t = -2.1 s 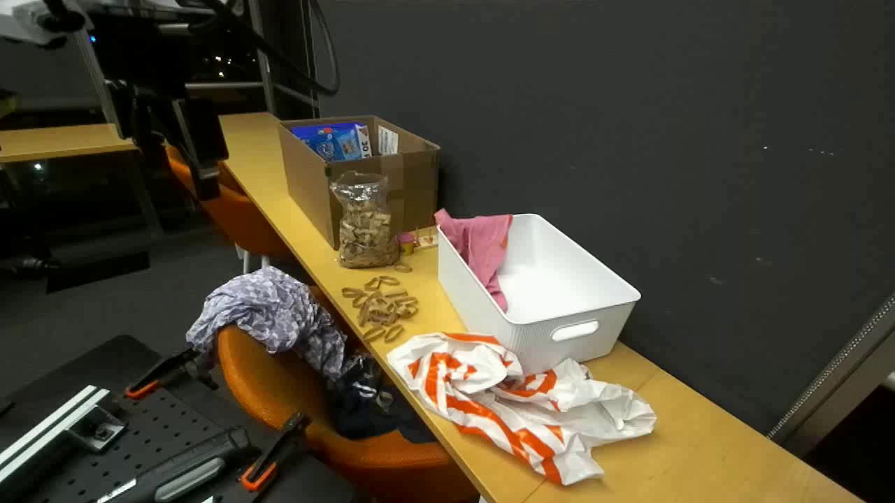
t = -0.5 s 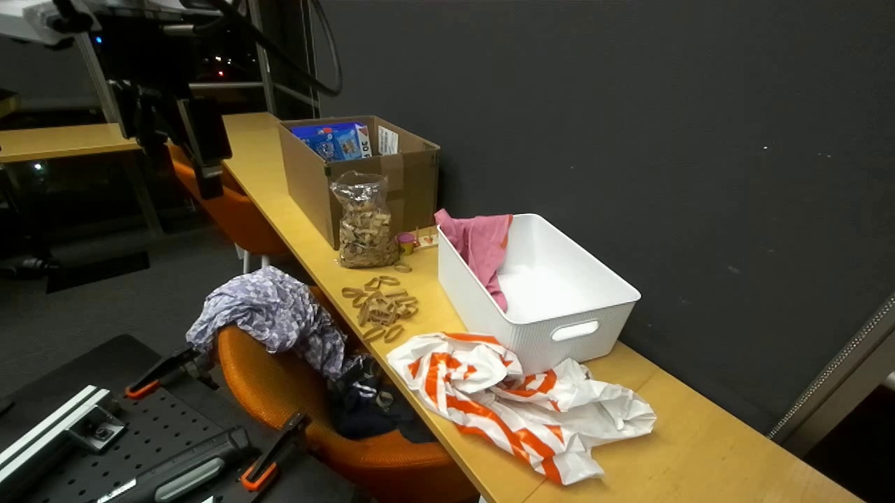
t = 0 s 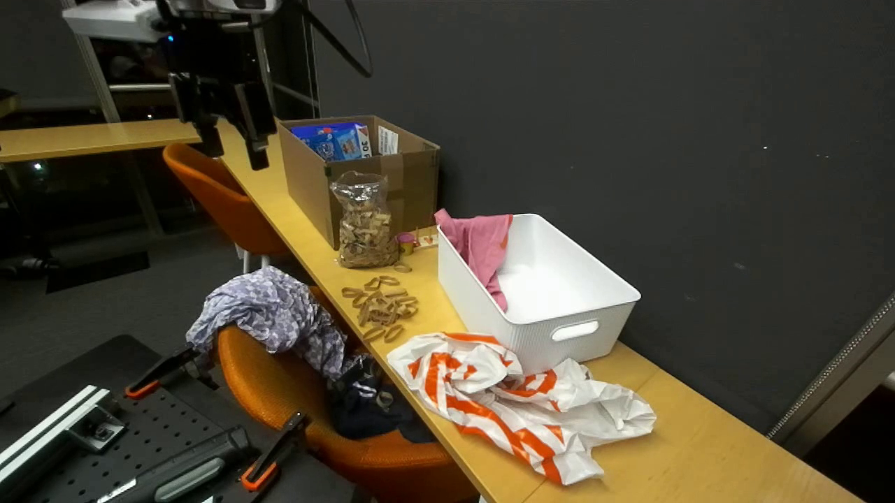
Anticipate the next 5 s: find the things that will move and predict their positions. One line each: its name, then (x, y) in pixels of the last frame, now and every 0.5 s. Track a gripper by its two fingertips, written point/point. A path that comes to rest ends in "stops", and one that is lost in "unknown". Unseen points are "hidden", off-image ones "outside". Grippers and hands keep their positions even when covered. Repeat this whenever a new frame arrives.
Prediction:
large bunch of tan rubber bands: (389, 310) (389, 310) (389, 310) (389, 310) (389, 310) (389, 311) (389, 311) (388, 299) (383, 240) (371, 168) (360, 161)
gripper: (262, 168)/(220, 157) (315, 207)/(280, 197) (370, 263)/(340, 247) (394, 292)/(366, 275) (399, 303)/(371, 287) (397, 314)/(370, 298) (394, 315)/(380, 308) (391, 305)/(389, 304) (392, 251)/(390, 250) (378, 169)/(376, 168) (366, 165)/(364, 165)

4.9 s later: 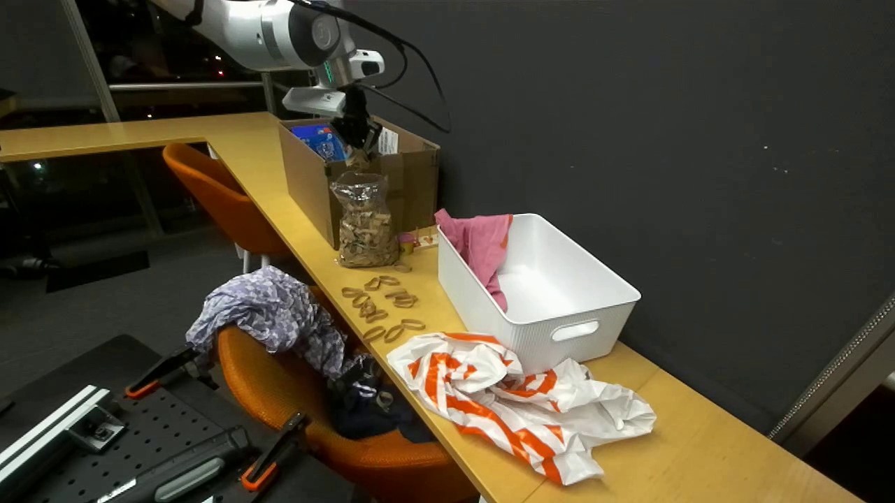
large bunch of tan rubber bands: (359, 158) (361, 168) (360, 175) (364, 204) (365, 211) (365, 211) (365, 211) hidden hidden hidden hidden
gripper: (368, 162)/(366, 162) (368, 172)/(366, 172) (371, 171)/(360, 170) (379, 167)/(352, 164) (386, 175)/(358, 169) (364, 211)/(340, 202) (352, 280)/(328, 264) (357, 297)/(332, 280) (372, 289)/(349, 272) (367, 312)/(345, 294) (377, 314)/(355, 296)

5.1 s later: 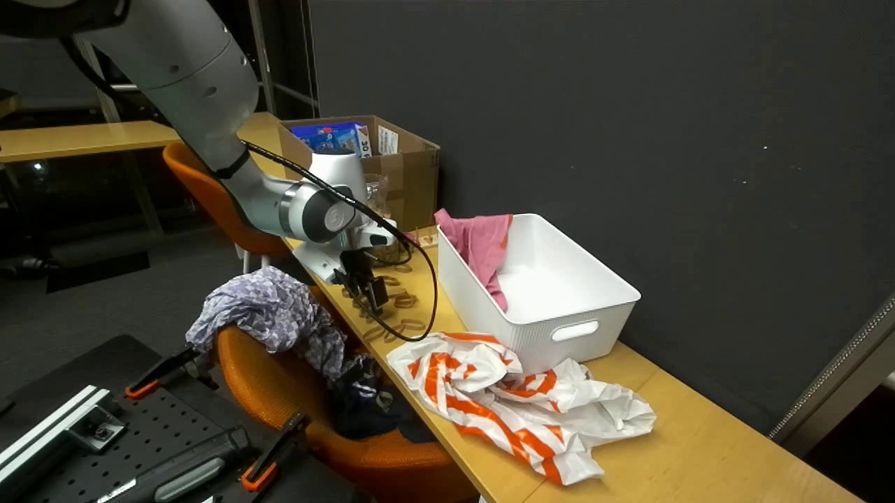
small bunch of tan rubber bands: (369, 307) (369, 307) (369, 307) (367, 292) (367, 255) (372, 186) (361, 163) (363, 173) (364, 193) (364, 202) hidden
gripper: (377, 314)/(355, 297) (380, 319)/(360, 304) (376, 313)/(366, 307) (371, 306)/(371, 305) (368, 258)/(368, 258) (381, 184)/(380, 183) (369, 160)/(368, 160) (365, 171)/(364, 170) (377, 172)/(362, 170) (375, 162)/(351, 158) (371, 182)/(349, 175)

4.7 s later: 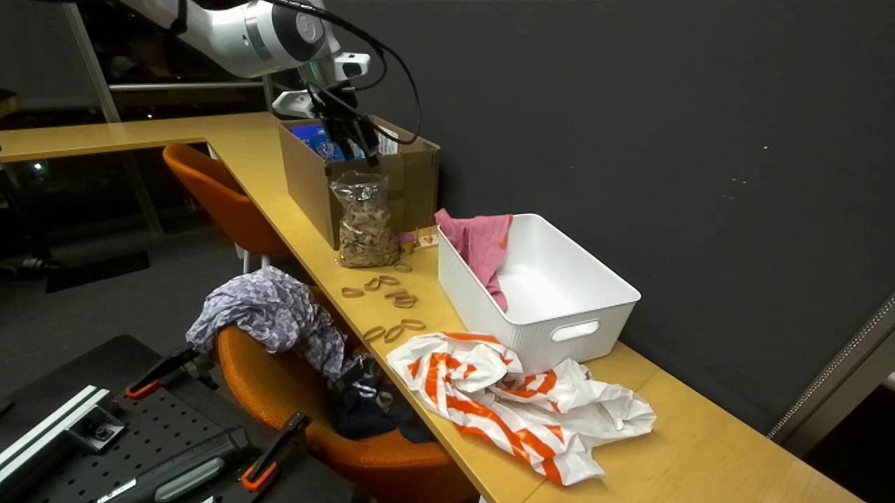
tan rubber band: (375, 334) (375, 334) (375, 334) (375, 334) (375, 334) (375, 334) (375, 334) (377, 333) (380, 332) (388, 320) (403, 296)
tan rubber band: (394, 333) (394, 333) (394, 333) (394, 333) (394, 333) (394, 333) (394, 333) (391, 332) (388, 330) (393, 319) (408, 295)
gripper: (375, 164)/(353, 159) (369, 216)/(348, 207) (379, 326)/(349, 307) (399, 324)/(365, 311) (388, 336)/(354, 326) (395, 333)/(362, 324) (404, 332)/(371, 323) (399, 331)/(379, 326) (388, 327)/(386, 327) (389, 321)/(388, 321) (408, 291)/(407, 291)

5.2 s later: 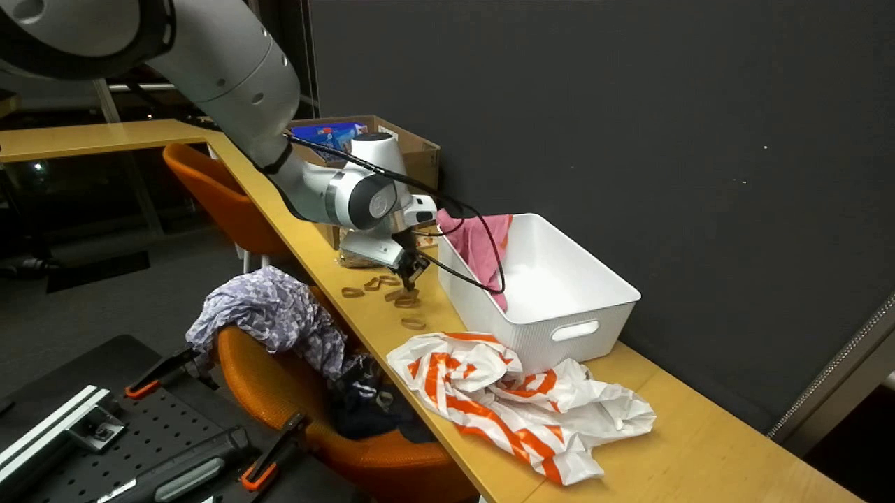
small bunch of tan rubber bands: (401, 299) (401, 299) (401, 299) (401, 299) (401, 299) (401, 299) (402, 300) (400, 293) (394, 224) (381, 175) (365, 169)
tan rubber band: (404, 295) (398, 306) (394, 313) stops
gripper: (410, 288)/(409, 288) (417, 297)/(403, 292) (418, 297)/(390, 287) (414, 305)/(386, 293) (416, 304)/(388, 293) (420, 306)/(397, 297) (410, 302)/(403, 299) (405, 295)/(403, 294) (402, 228)/(400, 228) (390, 163)/(388, 163) (371, 169)/(369, 169)

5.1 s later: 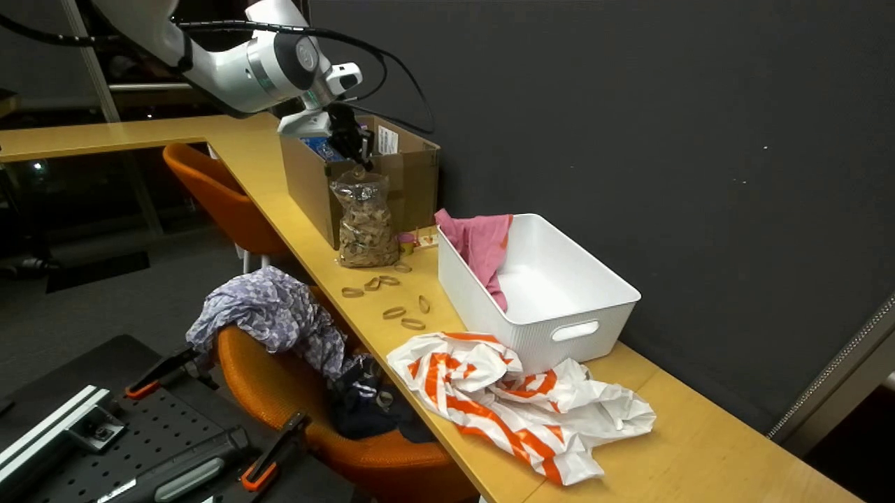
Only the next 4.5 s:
small bunch of tan rubber bands: (361, 170) (365, 181) (365, 203) (365, 203) (365, 203) hidden hidden hidden hidden hidden
gripper: (370, 168)/(368, 168) (377, 170)/(372, 170) (383, 165)/(363, 167) (372, 162)/(345, 164) (364, 210)/(329, 205) (380, 251)/(340, 251) (378, 264)/(341, 270) (377, 265)/(339, 272) (375, 257)/(339, 271) (387, 258)/(351, 274)

